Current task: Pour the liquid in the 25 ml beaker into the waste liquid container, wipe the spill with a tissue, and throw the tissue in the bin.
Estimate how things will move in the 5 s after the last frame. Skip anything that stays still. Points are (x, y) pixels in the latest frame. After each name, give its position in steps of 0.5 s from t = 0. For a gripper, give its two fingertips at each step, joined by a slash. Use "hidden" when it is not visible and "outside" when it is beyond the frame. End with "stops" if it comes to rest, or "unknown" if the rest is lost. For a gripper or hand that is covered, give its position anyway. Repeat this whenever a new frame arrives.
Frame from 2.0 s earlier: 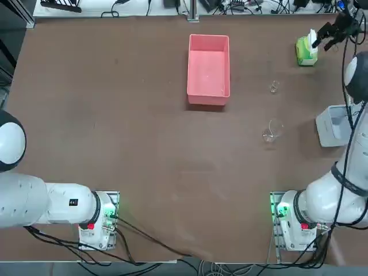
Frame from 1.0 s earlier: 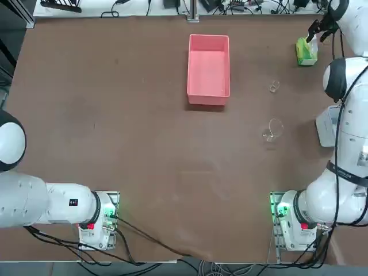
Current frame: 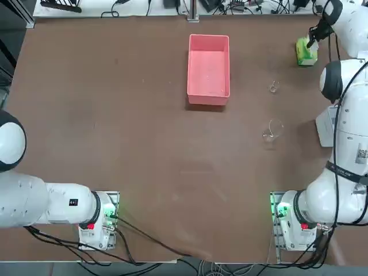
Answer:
white tissue: (313, 45) (314, 43) (314, 40) (315, 38) (308, 36) (301, 34) (282, 34) (260, 45) (249, 52) (240, 56) (236, 59)
right gripper: (308, 47)/(310, 47) (310, 42)/(312, 42) (311, 38)/(314, 38) (313, 34)/(316, 34) (307, 28)/(309, 28) (300, 23)/(302, 23) (280, 23)/(282, 23) (260, 33)/(262, 33) (248, 40)/(251, 40) (240, 45)/(242, 45) (235, 49)/(237, 49)

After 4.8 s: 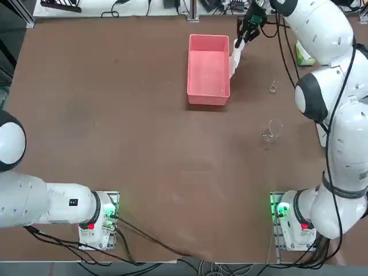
white tissue: (236, 57) (235, 60) (235, 62) (234, 65) (233, 69) (233, 69) (234, 69) (234, 70) stops
right gripper: (236, 47)/(238, 47) (234, 51)/(236, 51) (232, 55)/(234, 55) (230, 58)/(232, 59) (229, 62)/(231, 62) (228, 62)/(230, 62) (229, 64)/(231, 65) (228, 67)/(230, 67) (228, 68)/(229, 68) stops

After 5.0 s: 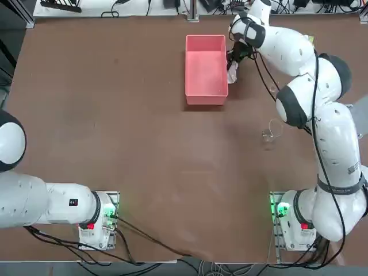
right gripper: (227, 69)/(228, 70) (227, 70)/(228, 71) (227, 73)/(228, 74) (227, 76)/(229, 77) (228, 77)/(229, 78) (231, 74)/(232, 75) (232, 71)/(234, 72) (233, 69)/(235, 70) (233, 69)/(234, 69) (232, 67)/(234, 68) (232, 65)/(234, 66)

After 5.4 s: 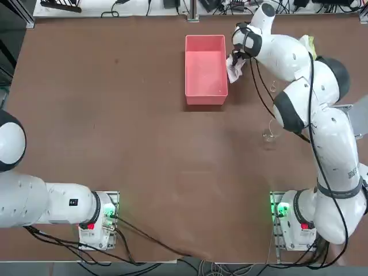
white tissue: (234, 68) (233, 68) (233, 68) (233, 66) (235, 64) (245, 55) (252, 51) (265, 49) (286, 52) (310, 67) (325, 78)
right gripper: (232, 65)/(234, 66) (232, 64)/(234, 65) (232, 63)/(234, 64) (235, 57)/(237, 58) (237, 55)/(239, 55) (243, 47)/(244, 47) (250, 41)/(252, 41) (265, 39)/(267, 39) (286, 43)/(289, 43) (311, 54)/(313, 54) (330, 62)/(332, 62)

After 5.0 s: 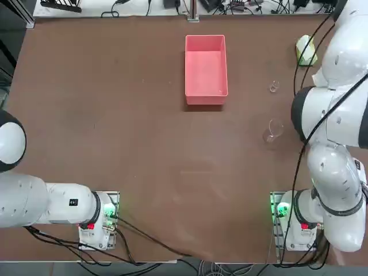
right gripper: (330, 62)/(332, 62) (343, 70)/(345, 70) (347, 77)/(350, 77) (348, 85)/(352, 85) (346, 93)/(354, 93) (344, 100)/(356, 100) (343, 102)/(357, 102) (341, 98)/(357, 98) (339, 85)/(355, 85) (336, 71)/(353, 71) (325, 58)/(342, 58)

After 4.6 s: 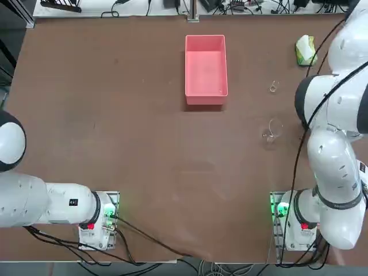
right gripper: (336, 67)/(352, 67) (321, 55)/(338, 54) (302, 44)/(320, 43) (290, 38)/(308, 36) (281, 32)/(299, 29) (281, 26)/(299, 23) (292, 14)/(311, 12) (301, 11)/(320, 10) (309, 12)/(329, 12) (315, 13)/(336, 14) outside

